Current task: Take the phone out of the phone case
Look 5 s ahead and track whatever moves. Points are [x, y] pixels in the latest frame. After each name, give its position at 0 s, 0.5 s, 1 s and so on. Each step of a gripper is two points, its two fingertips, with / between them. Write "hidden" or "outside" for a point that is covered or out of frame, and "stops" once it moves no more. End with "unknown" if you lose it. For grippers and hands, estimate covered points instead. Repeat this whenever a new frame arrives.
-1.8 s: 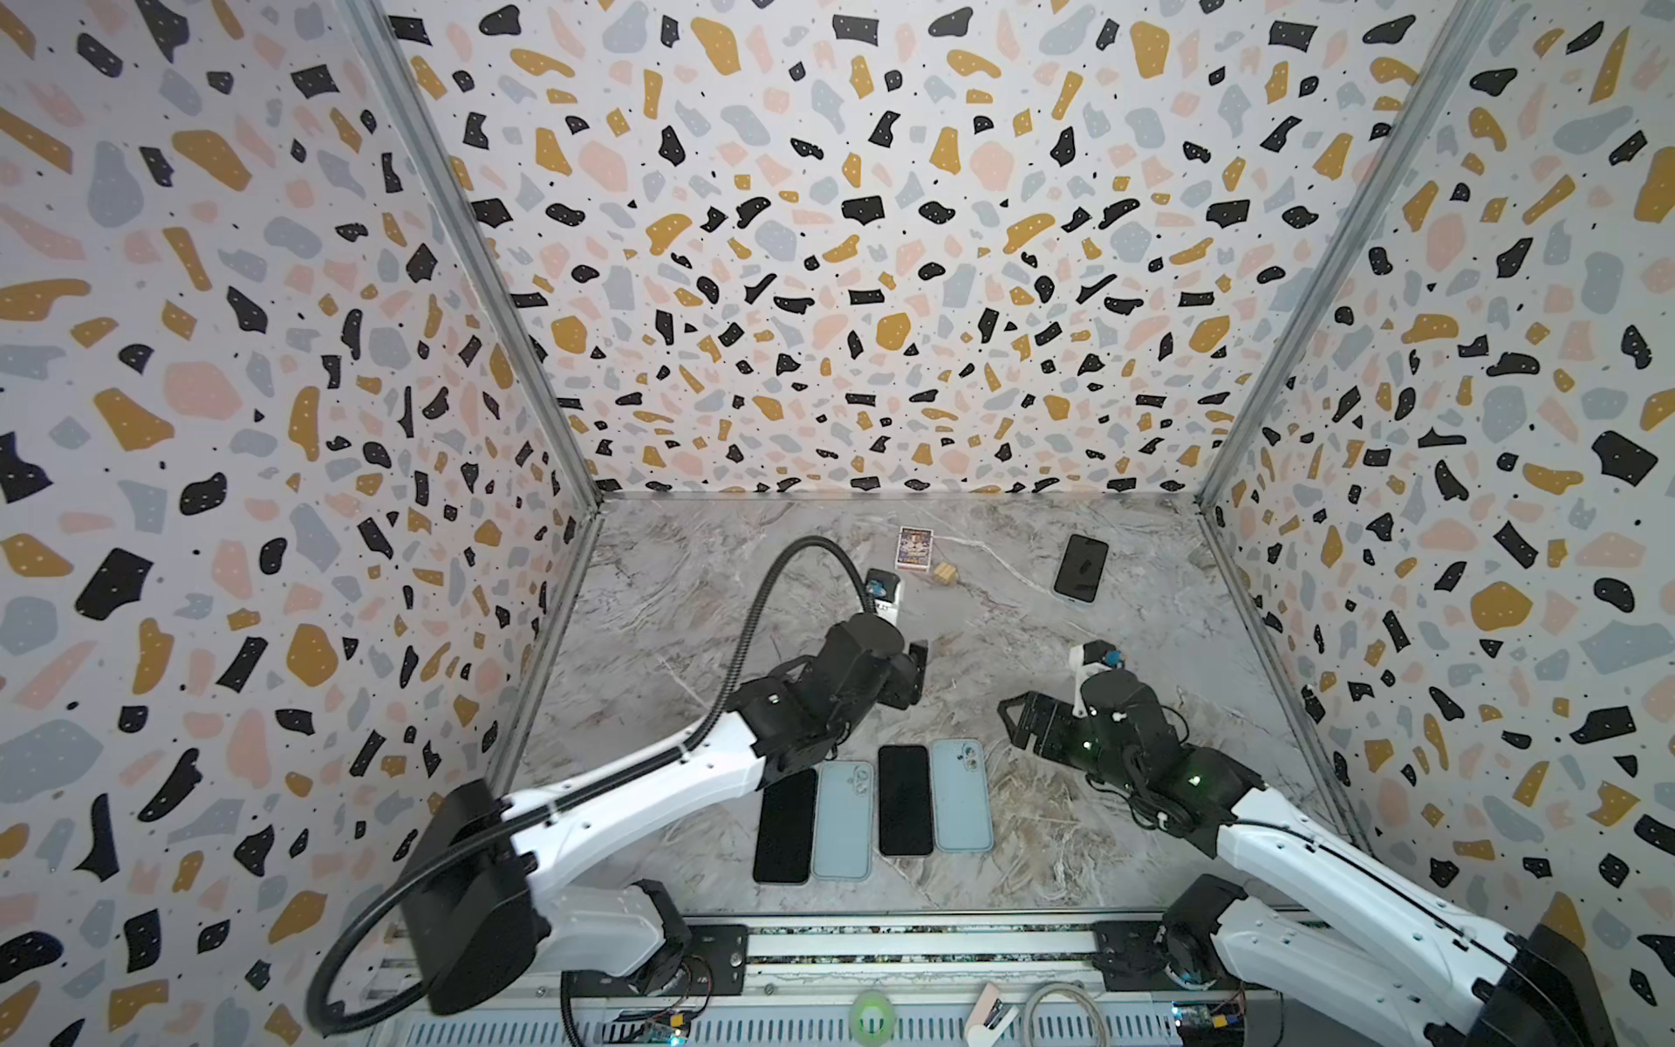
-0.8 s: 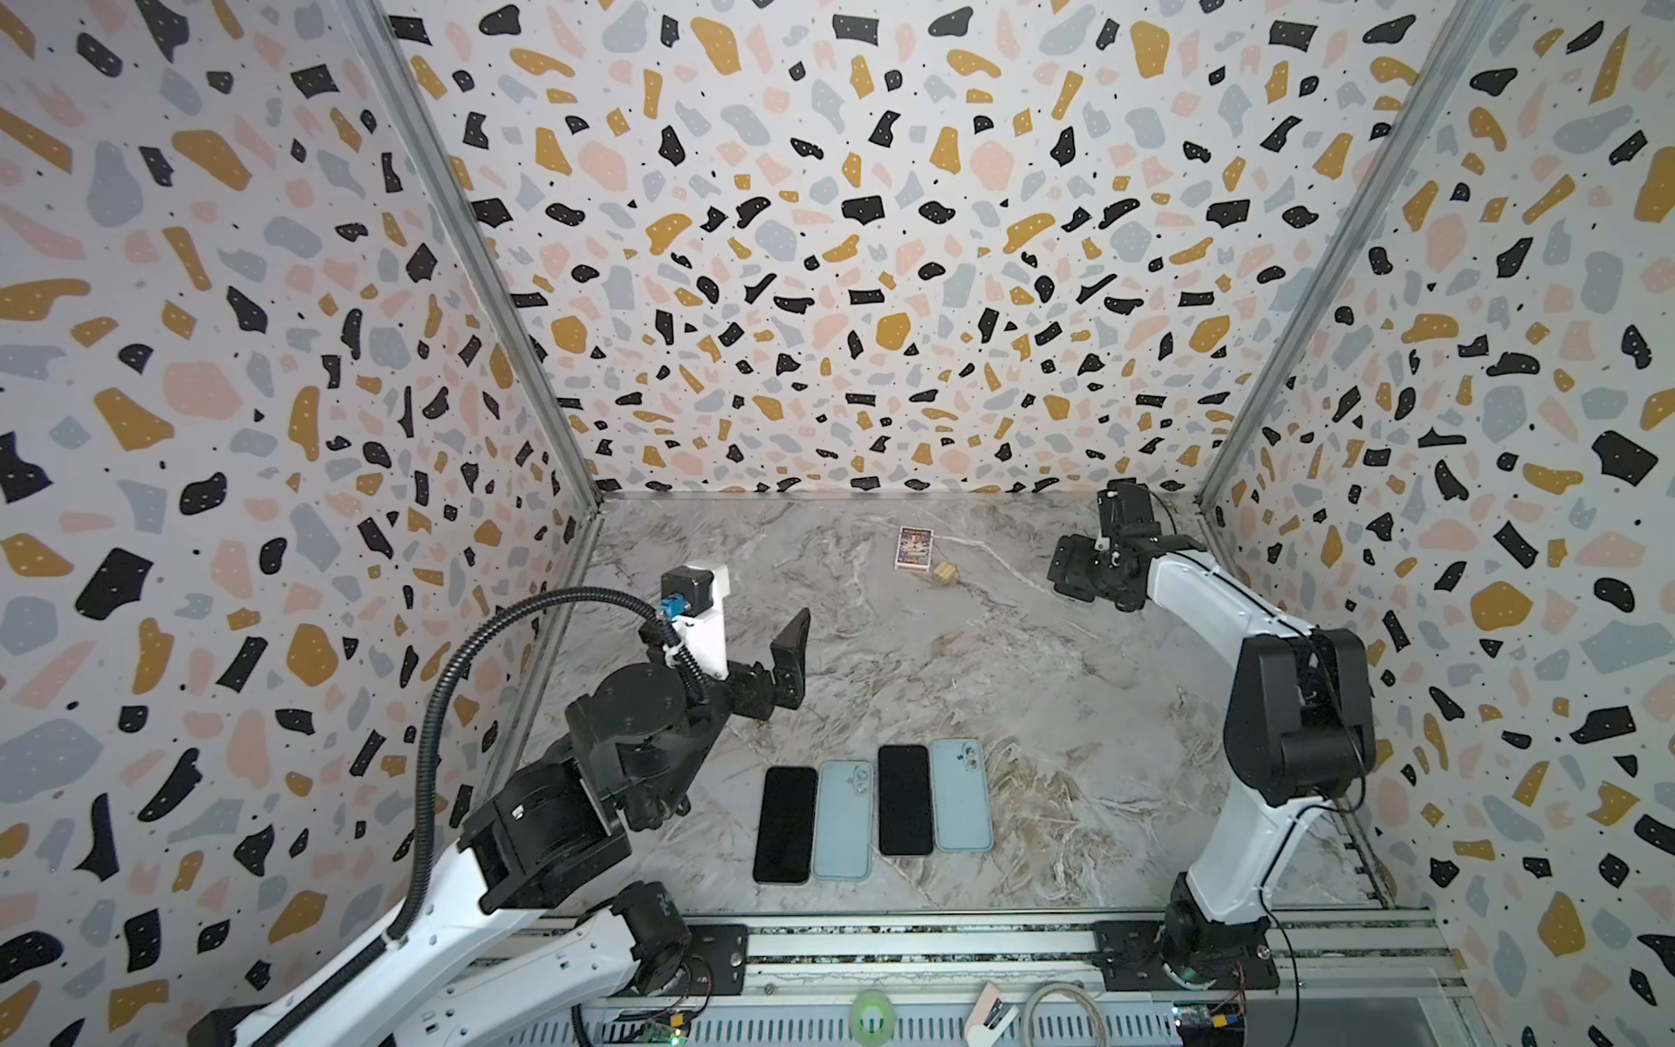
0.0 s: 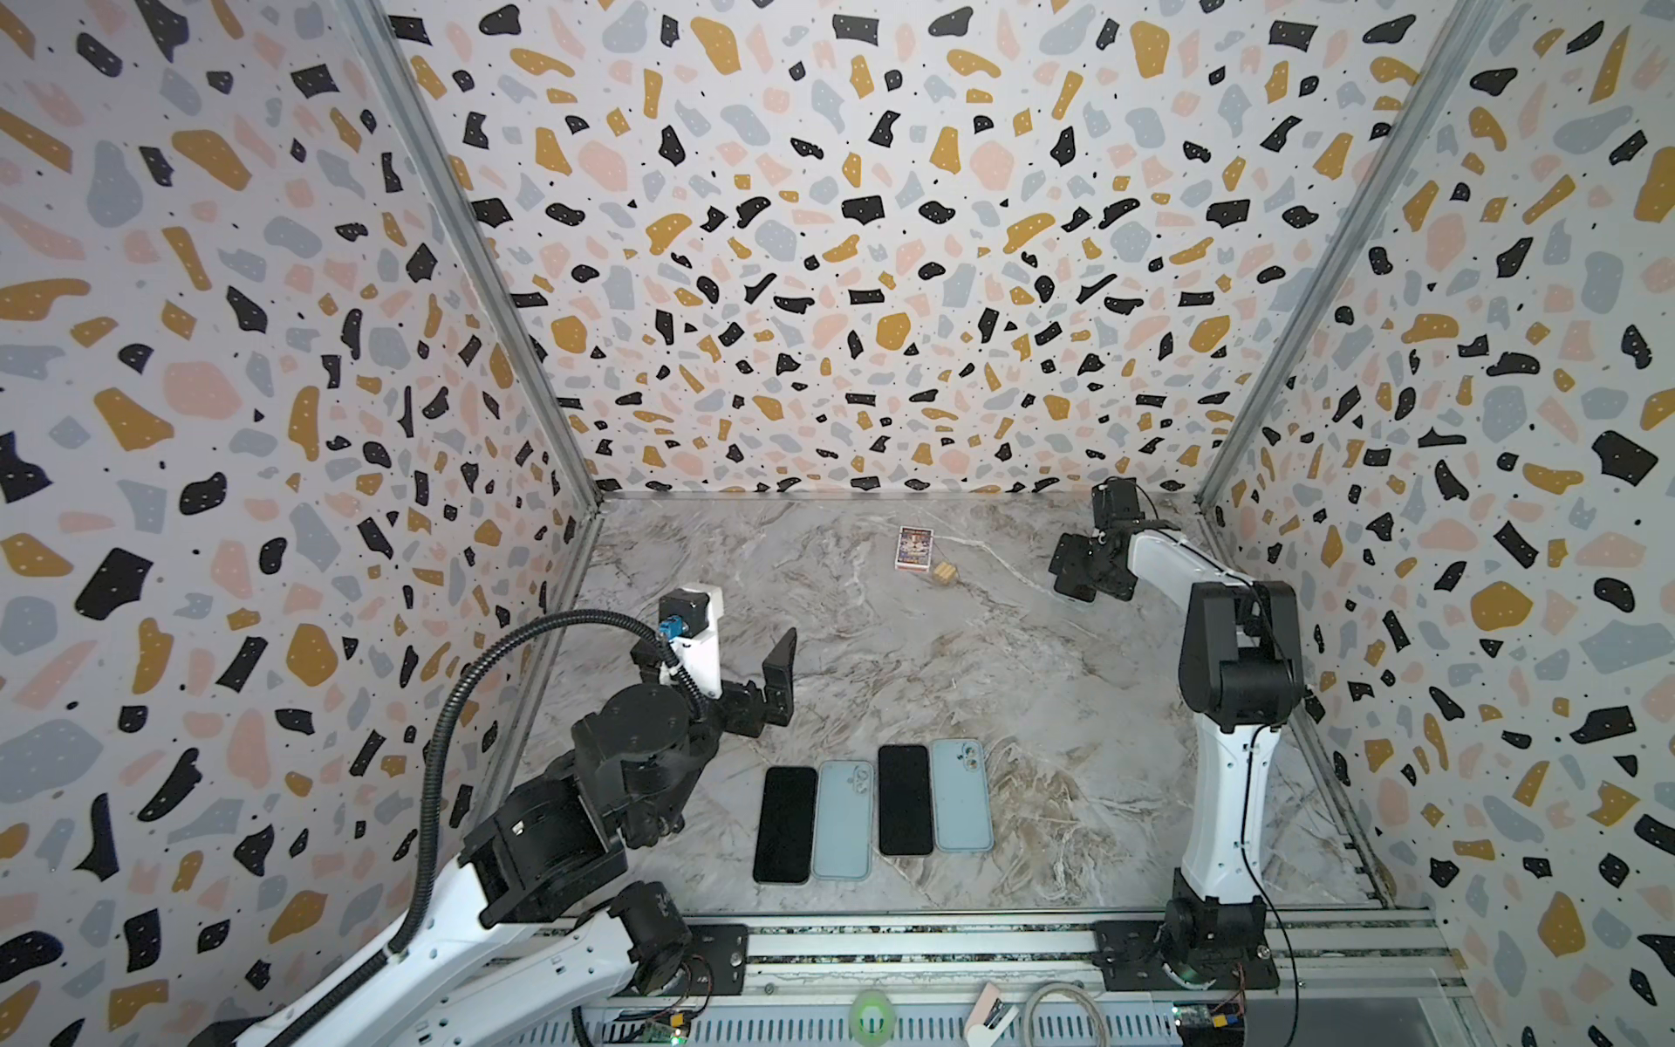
black smartphone: [1081, 565] [1081, 565] [1081, 565] [1081, 565] [1081, 565] [1081, 565] [1083, 568] [1090, 584] [1088, 615] [1067, 622] [1037, 624]
light blue phone case: [1081, 565] [1081, 565] [1081, 565] [1081, 565] [1081, 565] [1081, 565] [1083, 568] [1090, 584] [1088, 615] [1067, 622] [1037, 624]
robot's left gripper: [708, 617]/[796, 633] [702, 618]/[791, 634] [698, 619]/[787, 634] [699, 620]/[788, 637] [700, 621]/[788, 639] [697, 623]/[785, 641] [691, 624]/[780, 641] [717, 633]/[802, 643] [774, 637]/[849, 637] [843, 639]/[900, 623] [910, 635]/[951, 611]
robot's right gripper: [1056, 565]/[1104, 584] [1054, 566]/[1100, 584] [1055, 561]/[1100, 578] [1060, 560]/[1101, 575] [1061, 561]/[1103, 574] [1061, 566]/[1106, 576] [1063, 566]/[1103, 576] [1071, 581]/[1112, 591] [1064, 613]/[1107, 623] [1042, 622]/[1088, 627] [1011, 631]/[1056, 628]

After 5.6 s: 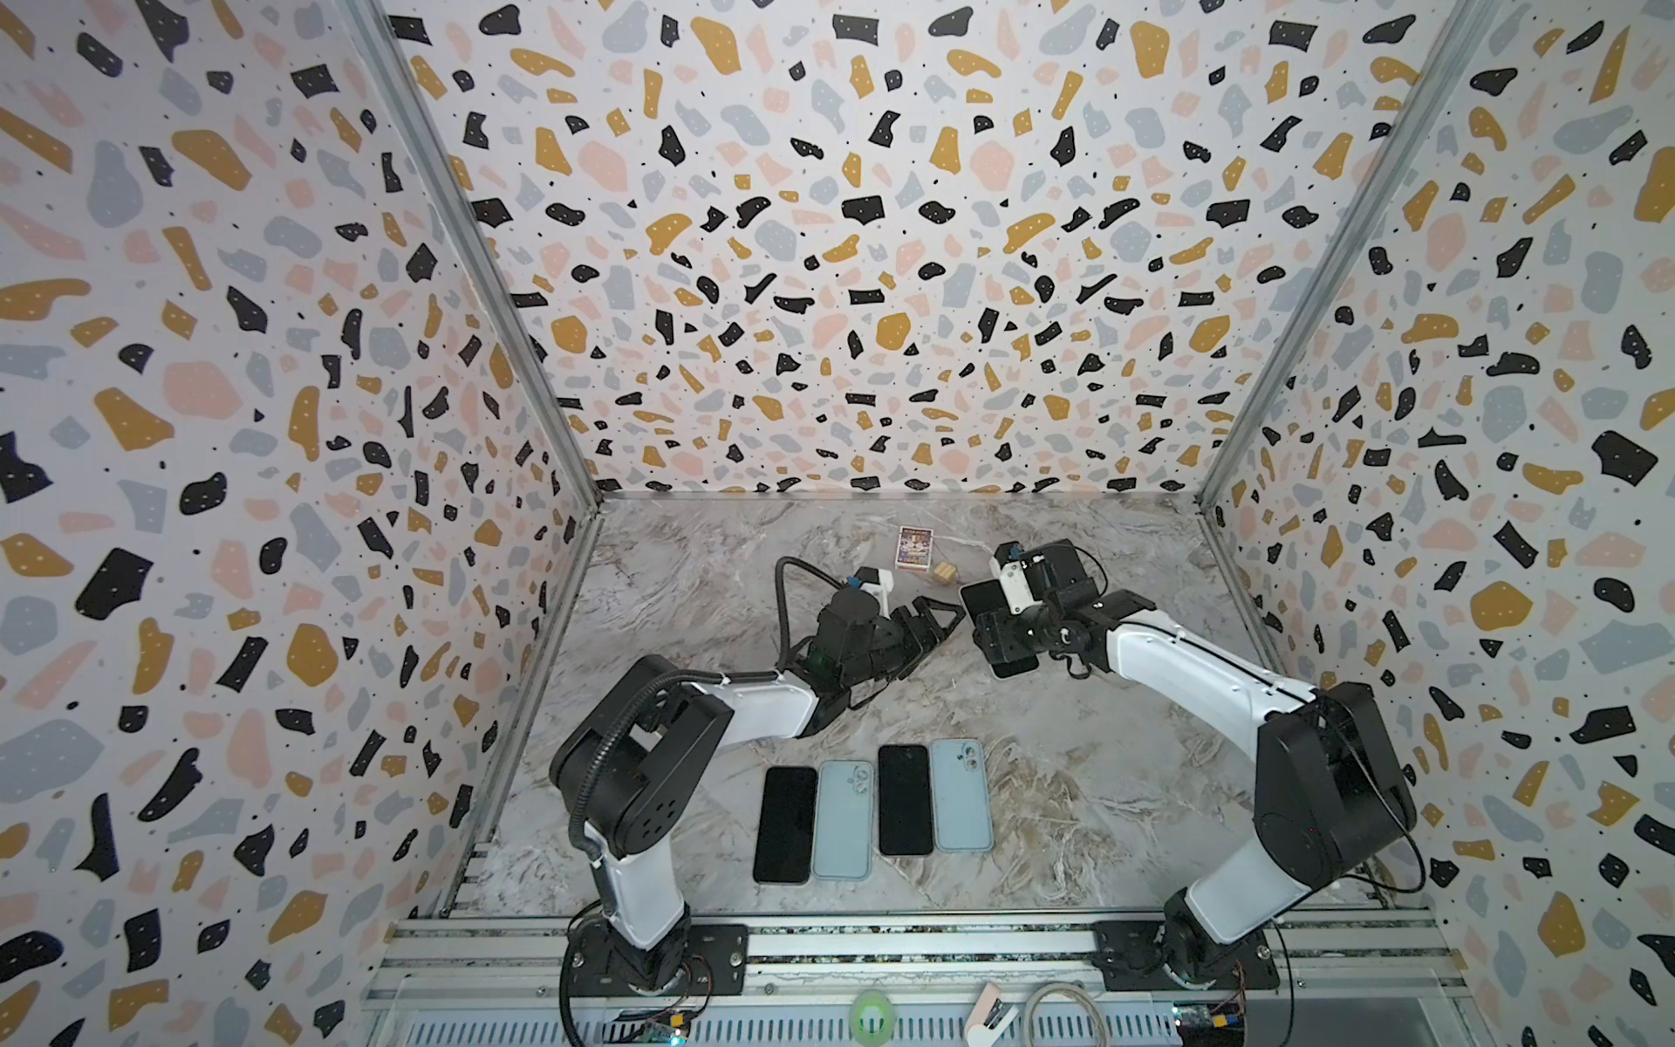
black smartphone: [1000, 626] [985, 633] [977, 635] [974, 634] [959, 616] [924, 547] [898, 551] [886, 565] stops
light blue phone case: [1000, 626] [985, 633] [977, 635] [974, 634] [959, 616] [924, 547] [898, 551] [886, 565] stops
robot's left gripper: [935, 640]/[964, 614] [941, 638]/[964, 613] [948, 628]/[959, 615] [953, 621]/[956, 617] [939, 594]/[941, 591] [891, 515]/[891, 512] [859, 524]/[858, 522] [845, 537]/[843, 535] stops
robot's right gripper: [973, 638]/[1016, 626] [956, 648]/[997, 633] [950, 660]/[990, 644] [949, 658]/[989, 641] [969, 640]/[1016, 624] [1002, 655]/[1027, 639] [955, 680]/[964, 646] [922, 661]/[929, 631] [919, 645]/[922, 628] [918, 641]/[919, 635] [914, 649]/[915, 642]

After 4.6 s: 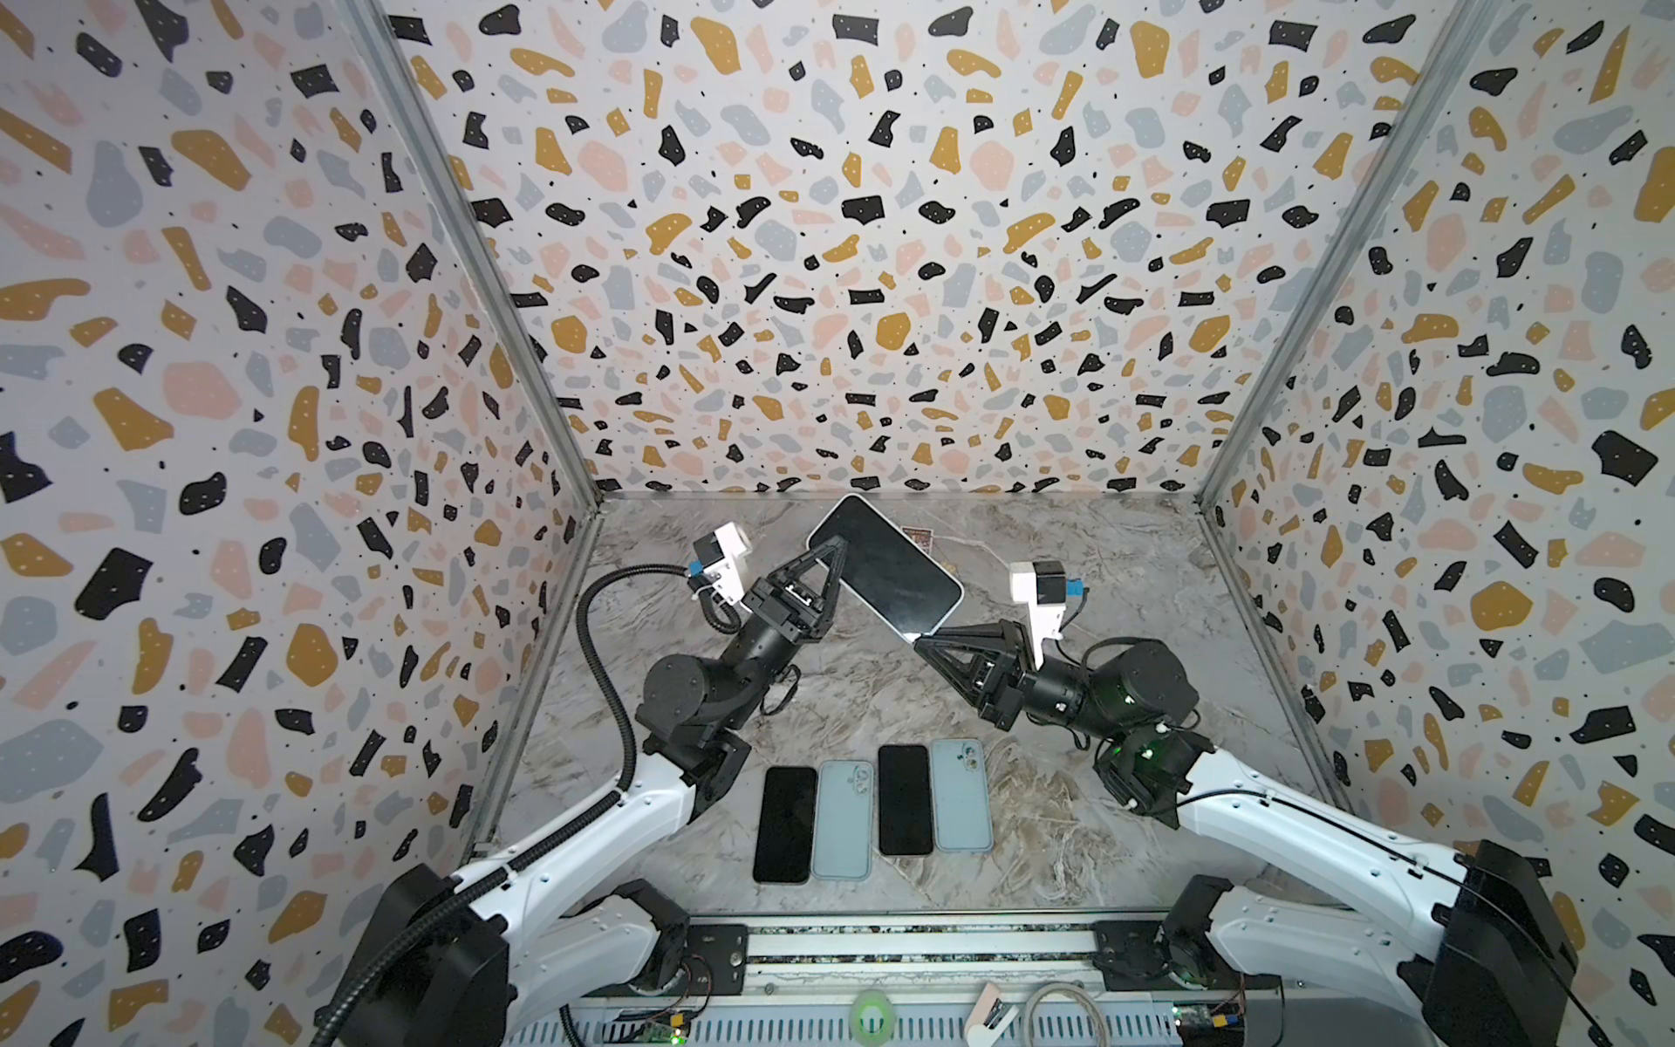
black smartphone: [885, 568] [884, 570] [879, 566] [889, 575] [911, 591] [929, 600] stops
light blue phone case: [885, 568] [884, 570] [879, 566] [889, 575] [911, 591] [929, 600] stops
robot's left gripper: [843, 541]/[841, 539] [849, 546]/[847, 544] [846, 540]/[844, 537] [846, 542]/[845, 538] [875, 559]/[875, 556] [905, 564]/[905, 562] stops
robot's right gripper: [918, 641]/[919, 635] [912, 648]/[914, 641] [907, 641]/[910, 633] [905, 641]/[907, 635] [969, 652]/[986, 626] [1005, 647]/[1010, 628] [990, 651]/[988, 638] stops

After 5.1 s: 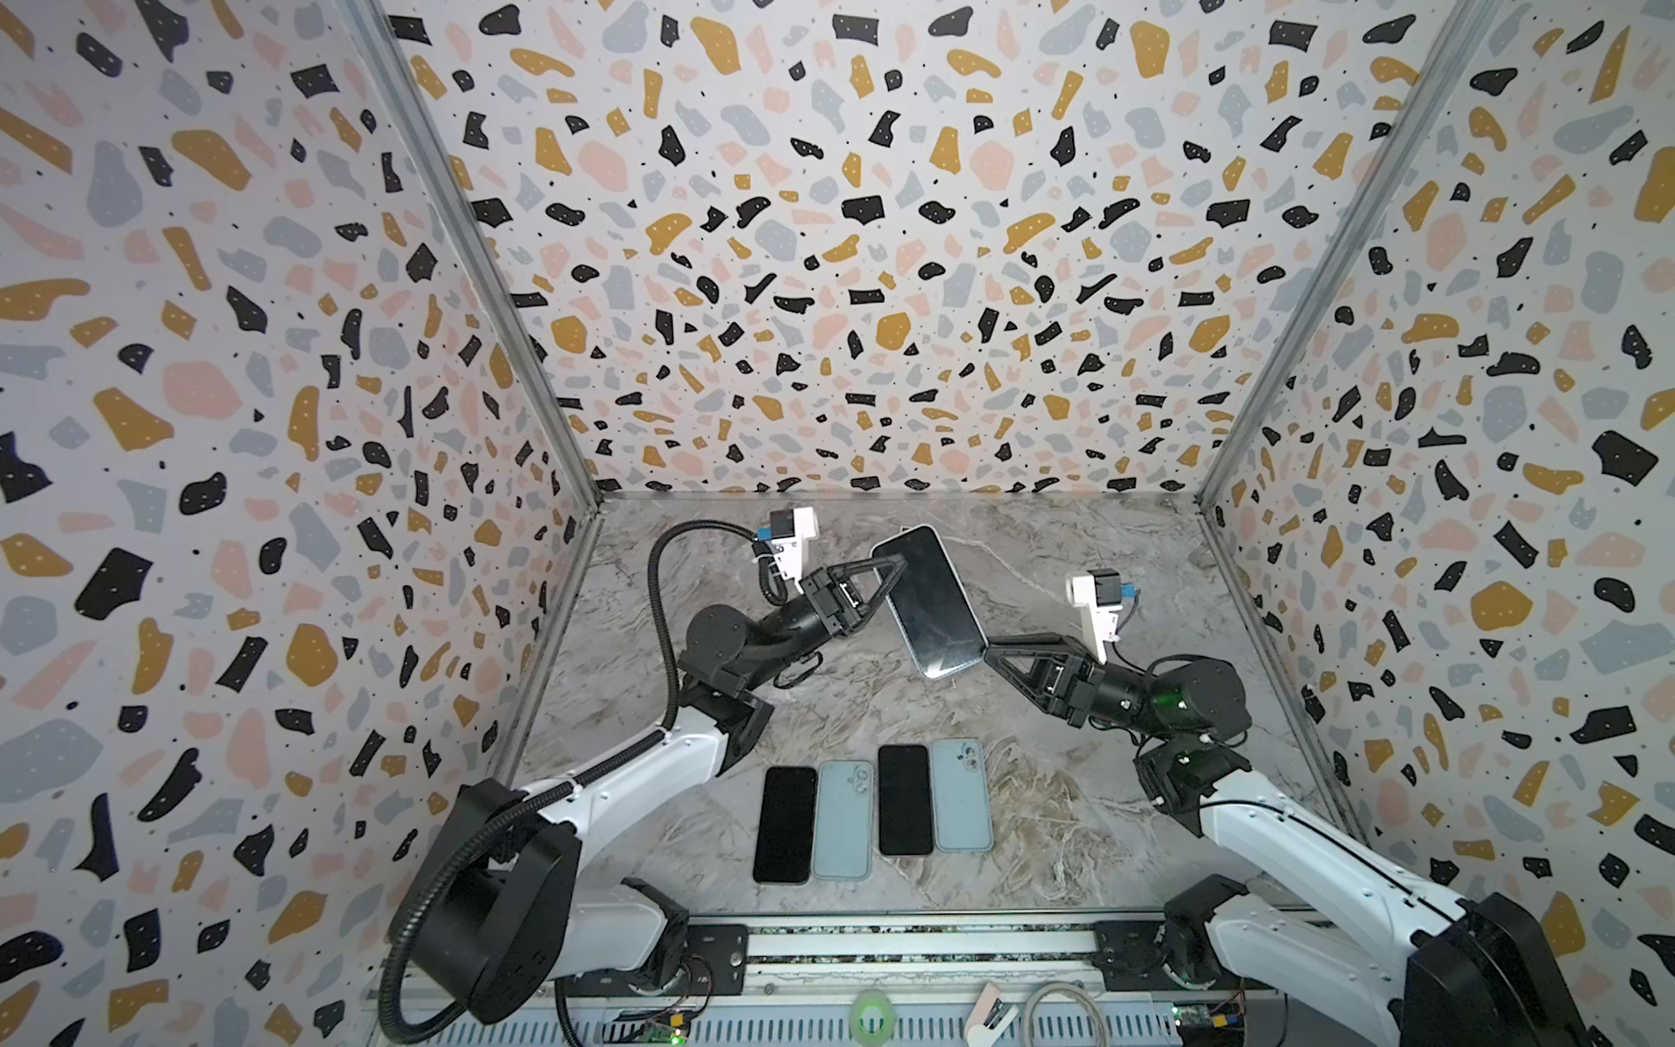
robot's left gripper: [905, 563]/[905, 561] [906, 563]/[905, 562] [908, 564]/[908, 562] [919, 552]/[918, 550] [928, 545]/[927, 543] [931, 543]/[930, 540] [934, 552]/[935, 550] stops
robot's right gripper: [986, 653]/[983, 645] [983, 652]/[981, 648] [985, 658]/[984, 655] [989, 659]/[986, 654] [980, 668]/[978, 662] [971, 672]/[969, 666] [1002, 677]/[995, 649] [985, 701]/[977, 681] [958, 699]/[952, 685] [954, 694]/[948, 681] [959, 685]/[953, 673]

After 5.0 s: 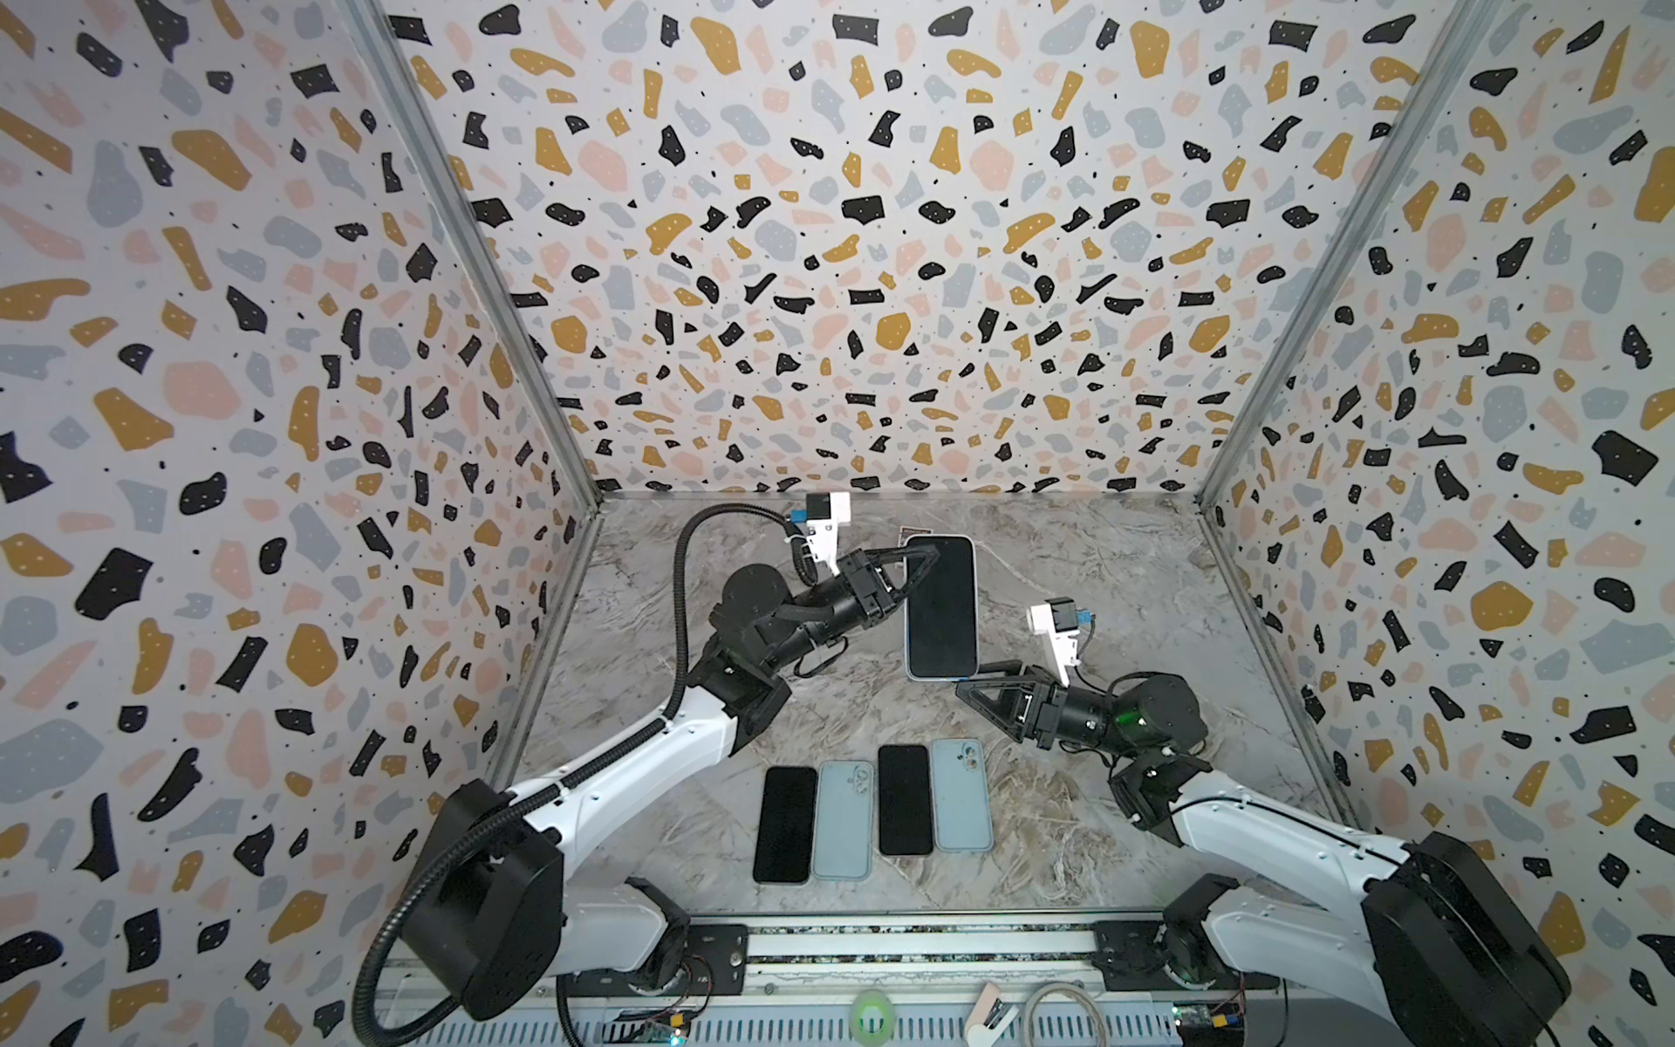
black smartphone: [942, 607] [945, 607] [950, 620] [960, 636] stops
light blue phone case: [942, 607] [945, 607] [950, 620] [960, 636] [963, 646] stops
robot's left gripper: [937, 557]/[938, 555] [942, 556]/[943, 554] [948, 569]/[950, 567] [958, 586]/[959, 584] [957, 617]/[964, 607] [946, 620]/[963, 606] [899, 596]/[937, 594] [894, 593]/[961, 642] [947, 670]/[989, 741] [957, 671]/[986, 734] [964, 661]/[990, 719]
robot's right gripper: [959, 685]/[953, 673] [965, 677]/[958, 668] [970, 670]/[965, 666] [978, 685]/[975, 684] stops

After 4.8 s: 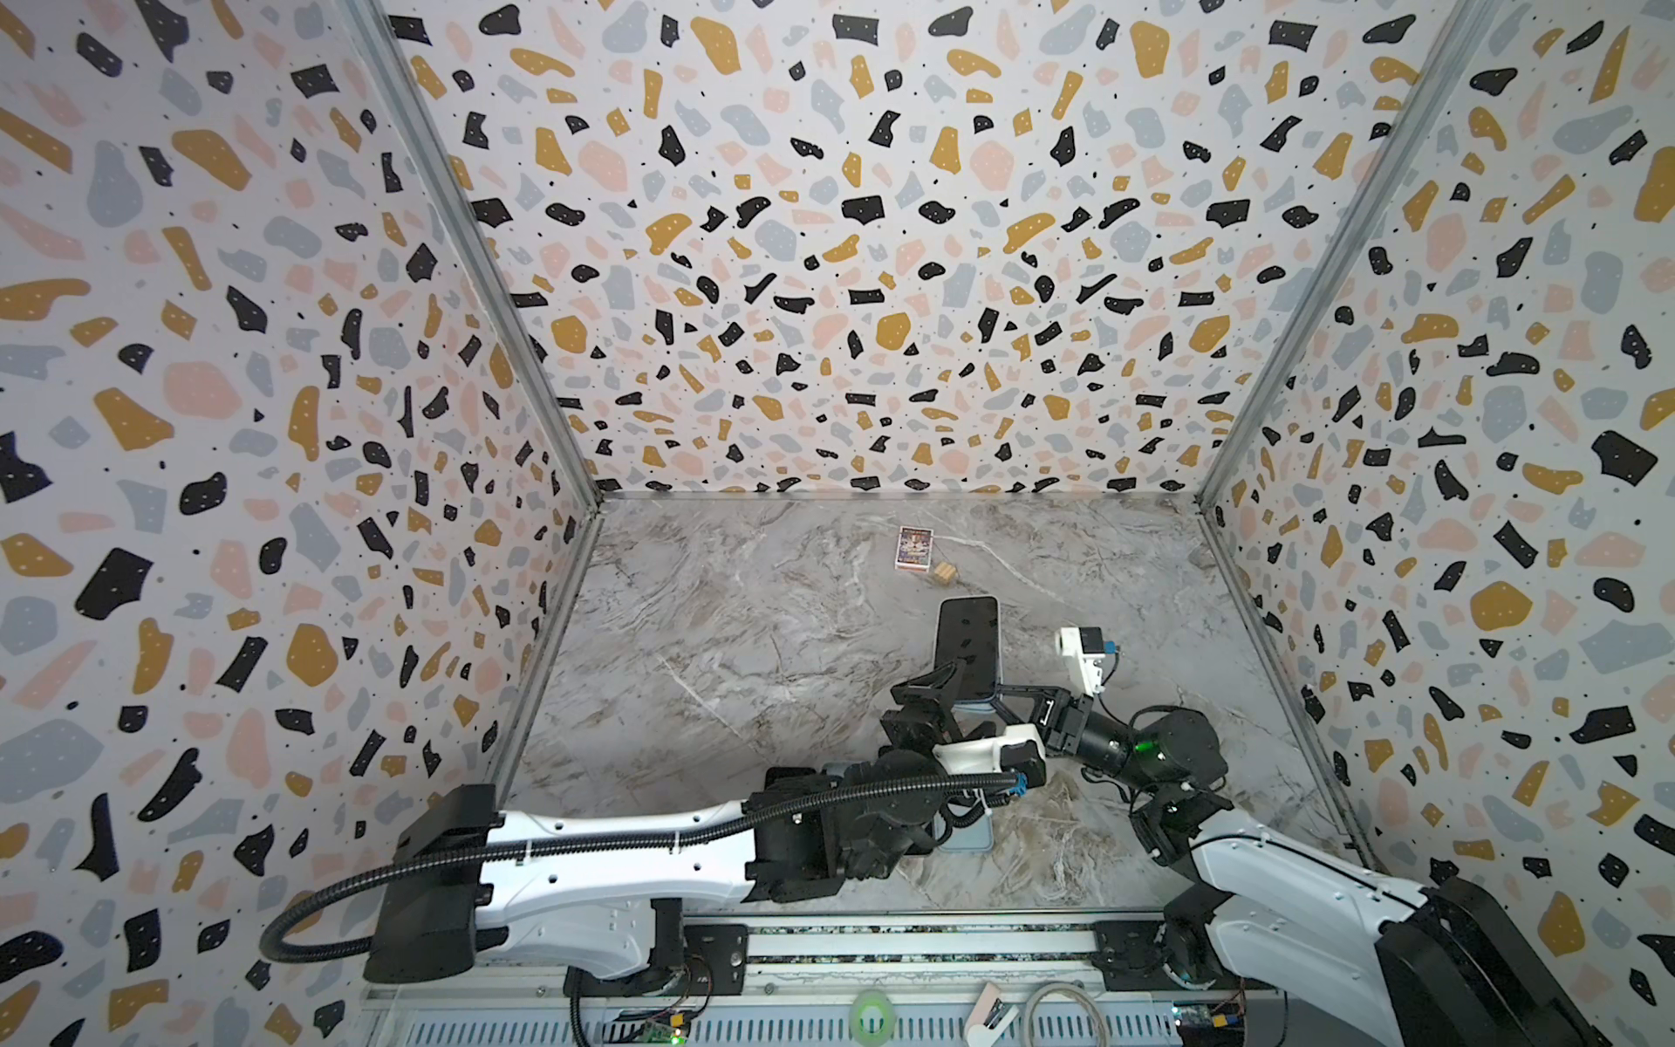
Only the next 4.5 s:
black smartphone: [966, 647] [968, 647] [966, 654] [968, 654] [968, 660] [971, 673] [967, 666] [963, 662] [971, 709] [995, 754]
light blue phone case: [966, 654] [968, 654] [966, 660] [968, 660] [968, 665] [971, 673] [971, 662] [987, 665] [1052, 673] [1090, 680]
robot's left gripper: [962, 664]/[990, 724] [962, 657]/[986, 712] [962, 646]/[986, 698] [967, 651]/[983, 690] [979, 666]/[986, 686] [984, 678]/[986, 685] [977, 671]/[980, 678] [974, 665]/[978, 673] [983, 712]/[987, 719] [1013, 765]/[1015, 772]
robot's right gripper: [986, 689]/[985, 690] [987, 689]/[986, 690] [986, 691]/[985, 692] [985, 691]/[984, 692] [987, 693]/[985, 694] [988, 695]/[986, 696] [986, 701]/[986, 703] [999, 706]/[1000, 708] [1058, 712]/[1060, 715] [1099, 720]/[1102, 723]

